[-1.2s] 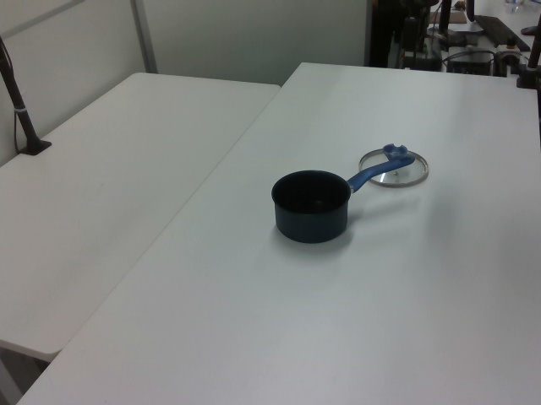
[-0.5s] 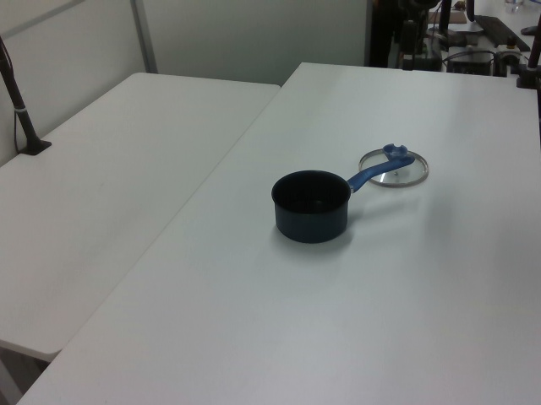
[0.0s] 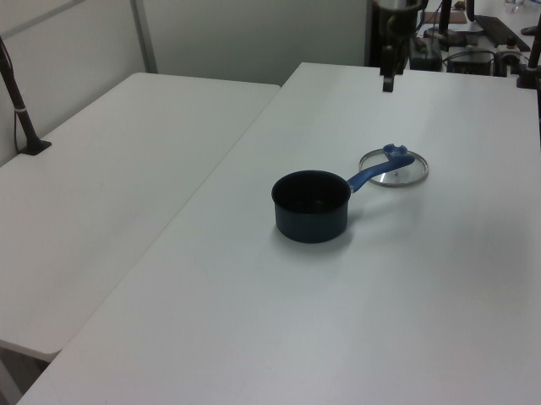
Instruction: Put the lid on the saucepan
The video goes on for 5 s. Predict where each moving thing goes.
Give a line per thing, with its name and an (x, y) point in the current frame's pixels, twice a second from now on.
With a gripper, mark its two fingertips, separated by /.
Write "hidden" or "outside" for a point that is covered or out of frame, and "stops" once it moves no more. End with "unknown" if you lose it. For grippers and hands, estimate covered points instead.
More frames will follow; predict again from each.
glass lid with blue knob: (394, 166) (394, 166) (394, 166) (394, 166) (394, 166) (395, 149) (393, 121) (371, 126) (338, 161) (327, 174) (322, 179)
gripper: (399, 75)/(389, 91) (392, 107)/(382, 124) (397, 135)/(391, 152) (398, 143)/(392, 158) (397, 147)/(393, 159) (397, 137)/(393, 148) (406, 94)/(400, 105) (377, 99)/(369, 111) (343, 139)/(334, 154) (332, 151)/(322, 166) (329, 157)/(317, 171)

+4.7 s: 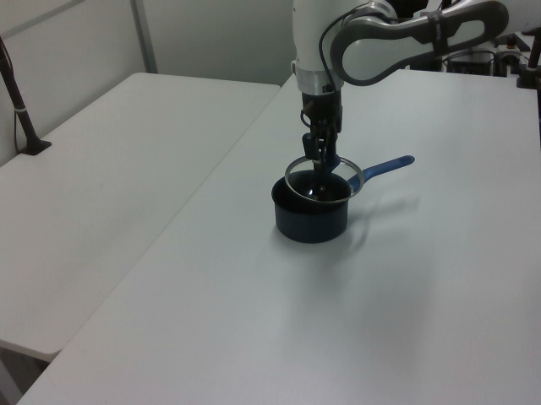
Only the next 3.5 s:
glass lid with blue knob: (325, 179) (320, 180) (318, 184) (315, 187) (313, 189) stops
gripper: (331, 156)/(320, 170) (326, 158)/(315, 172) (324, 163)/(313, 177) (321, 164)/(309, 178) (320, 169)/(308, 183) (312, 167)/(297, 181) (311, 156)/(291, 171) (366, 92)/(349, 107)

